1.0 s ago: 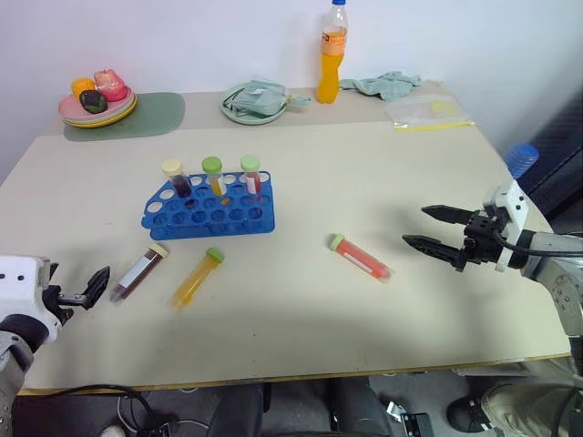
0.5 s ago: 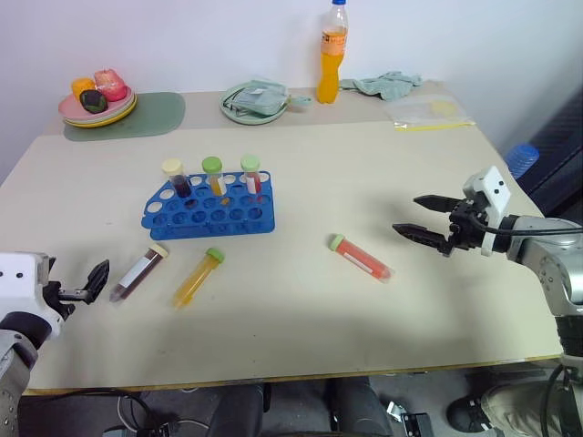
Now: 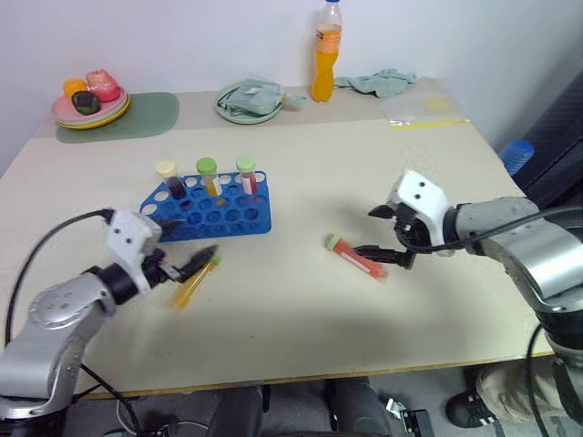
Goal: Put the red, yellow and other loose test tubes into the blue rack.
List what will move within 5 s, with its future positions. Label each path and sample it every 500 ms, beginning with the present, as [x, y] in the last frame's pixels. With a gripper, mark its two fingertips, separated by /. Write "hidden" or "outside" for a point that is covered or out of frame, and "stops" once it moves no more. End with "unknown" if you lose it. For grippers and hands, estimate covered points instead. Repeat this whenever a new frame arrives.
red test tube with light green cap: [357, 258] [334, 237] [312, 215] [255, 189] [240, 189] [241, 199] [241, 206] [240, 206] [240, 206] [248, 203] [255, 202]
yellow test tube with green cap: [196, 280] [196, 280] [196, 280] [194, 279] [192, 279] [188, 281] [185, 278] [184, 269] [183, 261] [187, 216] [198, 186]
dark brown test tube with cream cap: hidden hidden [136, 274] [136, 275] [134, 277] hidden hidden hidden [125, 280] [133, 275] [140, 271]
left gripper: [182, 219]/[218, 246] [202, 233]/[234, 261] [221, 247]/[251, 276] [181, 231]/[217, 252] [165, 235]/[203, 251] [172, 236]/[211, 252] [179, 238]/[214, 254] [182, 238]/[208, 253] [184, 238]/[203, 252] [180, 203]/[200, 209] [185, 174]/[207, 174]
right gripper: [367, 214]/[351, 249] [339, 207]/[325, 234] [311, 201]/[300, 219] [259, 175]/[243, 187] [244, 174]/[228, 184] [243, 174]/[222, 191] [250, 169]/[221, 202] [260, 195]/[239, 235] [269, 220]/[258, 267] [277, 229]/[267, 275] [283, 226]/[267, 267]

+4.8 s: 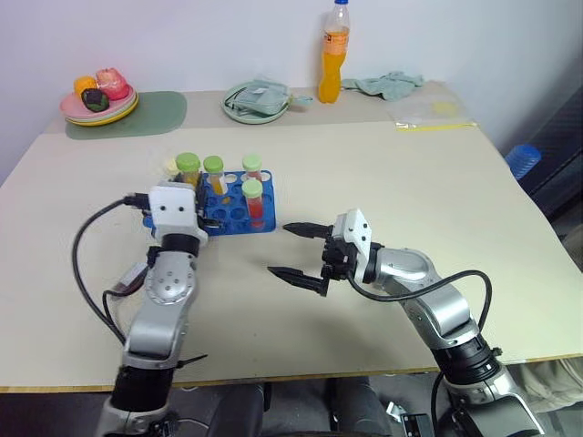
yellow test tube with green cap: [192, 185] [206, 187] [217, 188] [217, 189] [212, 197] [210, 203] [209, 203] [208, 203] [211, 203] stops
dark brown test tube with cream cap: [139, 271] [140, 271] [140, 270] [140, 270] [135, 271] [131, 271] [130, 271] [144, 268] [138, 187] [155, 185] [165, 195]
left gripper: [179, 174]/[201, 174] [194, 174]/[215, 174] [205, 176]/[226, 174] [206, 178]/[225, 178] [155, 161]/[194, 170] [107, 175]/[158, 193] [124, 243]/[151, 260] [143, 252]/[160, 265] [126, 181]/[149, 180] [142, 180]/[165, 178] [127, 194]/[155, 195]
right gripper: [282, 227]/[267, 268] [283, 225]/[267, 265] [284, 223]/[268, 263] [283, 225]/[266, 264] [287, 224]/[270, 263] [294, 226]/[281, 267] [293, 235]/[286, 282] [289, 239]/[282, 288] [285, 241]/[278, 289] [284, 241]/[278, 290] [305, 226]/[296, 272]

